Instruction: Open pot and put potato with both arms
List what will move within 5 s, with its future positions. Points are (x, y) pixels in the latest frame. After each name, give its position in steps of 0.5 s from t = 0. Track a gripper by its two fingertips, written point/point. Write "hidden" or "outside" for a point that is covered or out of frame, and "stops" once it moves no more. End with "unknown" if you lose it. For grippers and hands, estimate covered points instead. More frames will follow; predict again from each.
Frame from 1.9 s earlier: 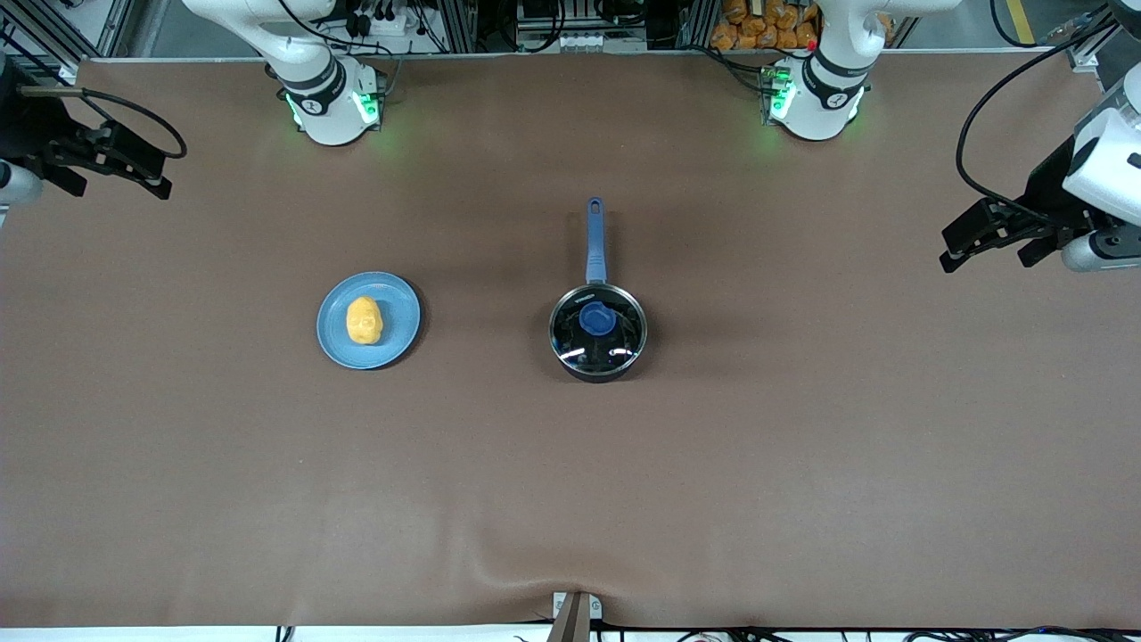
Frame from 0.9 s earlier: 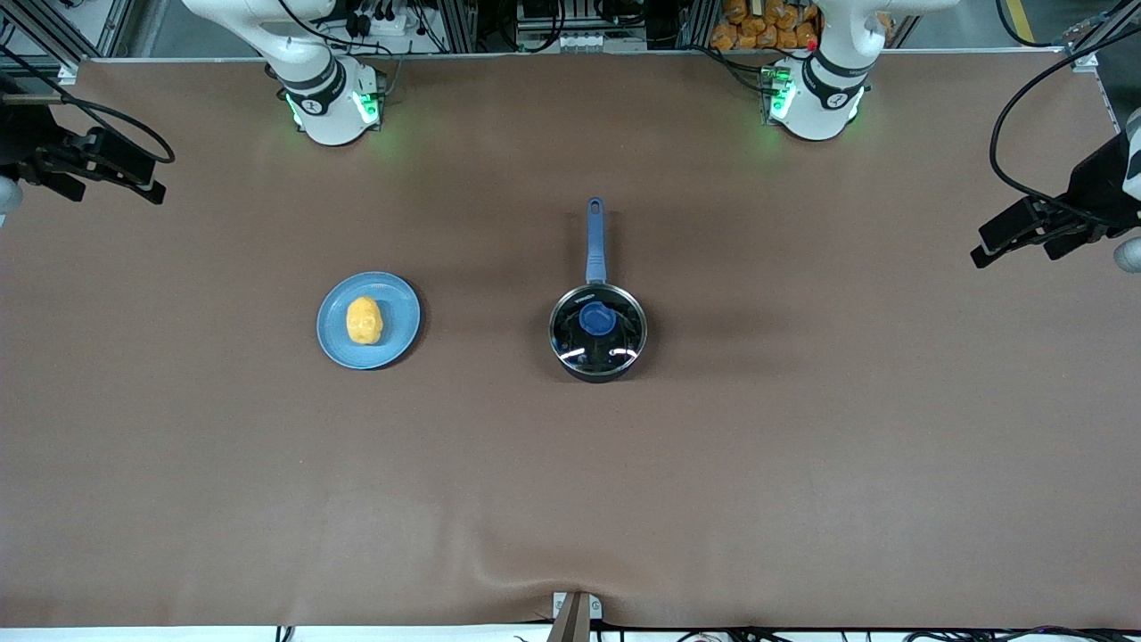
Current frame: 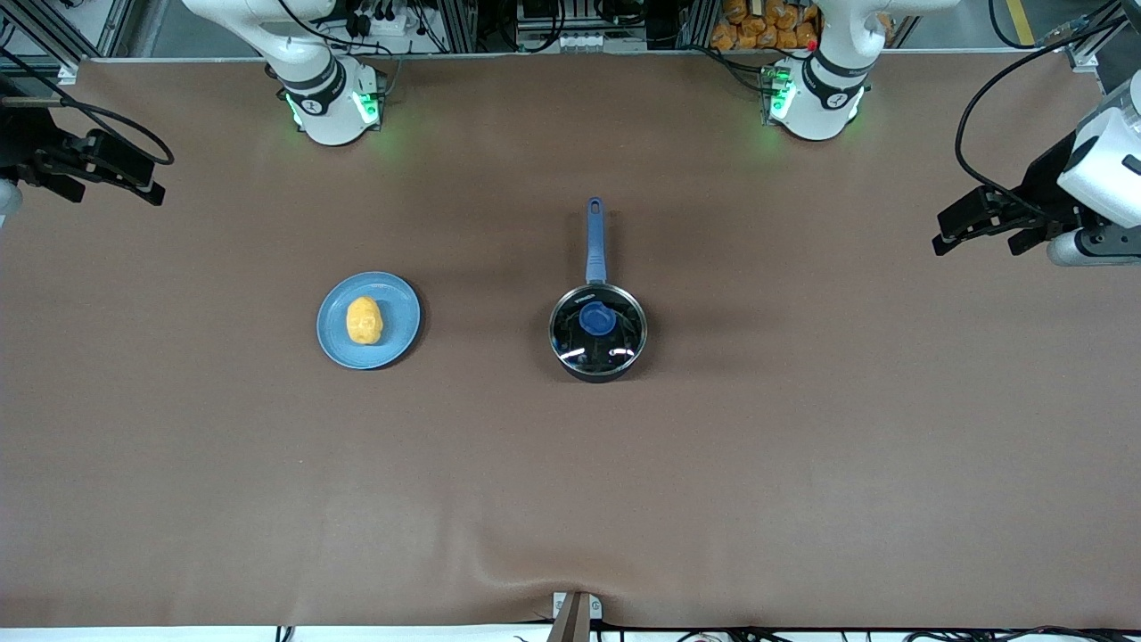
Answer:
glass lid with blue knob: (597, 330) (597, 330) (597, 330) (597, 330) (597, 330) (597, 330) (597, 330) (597, 330) (634, 338) (702, 354) (763, 360)
robot's left gripper: (939, 250)/(1009, 248) (892, 261)/(957, 254) (711, 295)/(772, 290) (608, 313)/(663, 304) (585, 321)/(636, 312) (574, 326)/(624, 317) (572, 325)/(620, 315) (579, 326)/(613, 319) (583, 329)/(618, 321) (648, 345)/(685, 334) (773, 359)/(809, 351)
robot's right gripper: (86, 195)/(159, 198) (84, 195)/(158, 198) (87, 194)/(160, 196) (87, 192)/(160, 195) (89, 195)/(162, 198) (93, 196)/(165, 200) (94, 197)/(166, 200) (94, 197)/(166, 200) (94, 197)/(166, 200) (113, 209)/(183, 211) (209, 264)/(270, 266)

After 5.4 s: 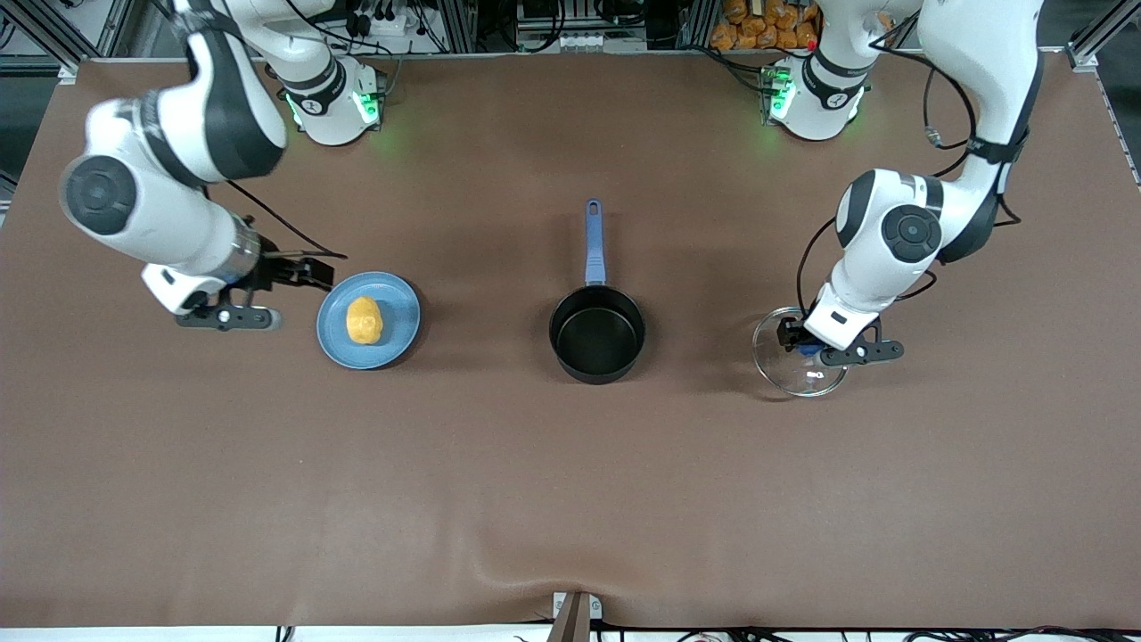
yellow potato: (364, 321) (364, 321) (364, 321) (364, 321) (364, 321) (394, 320) (495, 317) (584, 317) (606, 321) stops
robot's left gripper: (789, 348)/(822, 344) (788, 342)/(820, 341) (785, 342)/(827, 340) (842, 342)/(898, 336) (926, 306)/(994, 297) (947, 291)/(1018, 289) (950, 288)/(1021, 290) (950, 288)/(1020, 291) (941, 285)/(1012, 289) stops
robot's right gripper: (270, 284)/(325, 285) (311, 306)/(359, 307) (329, 322)/(375, 322) (336, 326)/(380, 326) (348, 323)/(380, 323) (360, 324)/(395, 323) (476, 316)/(514, 316) (569, 323)/(605, 321) (590, 322)/(624, 321) (585, 327)/(618, 327) (585, 330)/(617, 330)

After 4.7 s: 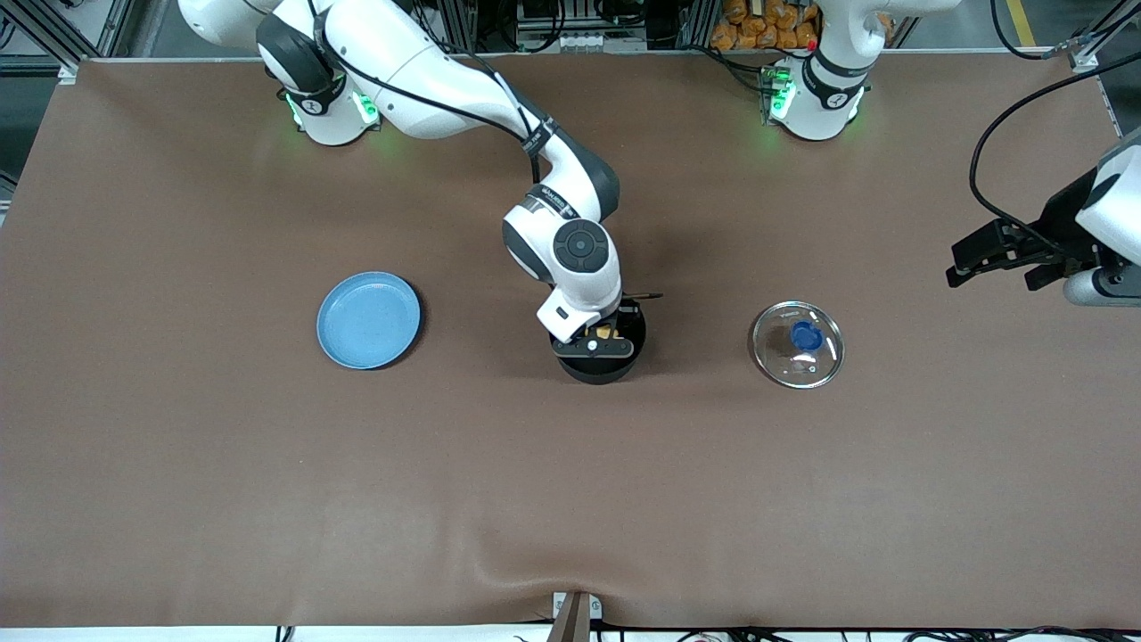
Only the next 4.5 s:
robot's left gripper: (952, 281)/(1025, 283) (950, 280)/(1022, 283) (946, 280)/(1018, 282) (950, 278)/(1022, 281) (940, 216)/(1015, 222) (934, 212)/(1007, 217) stops
robot's right gripper: (584, 328)/(617, 329) (587, 329)/(619, 329) (585, 330)/(617, 330) (579, 331)/(626, 331) (582, 315)/(632, 318) (526, 306)/(585, 315) (374, 319)/(434, 339) (224, 311)/(287, 330) (153, 245)/(221, 260) (124, 189)/(197, 197)

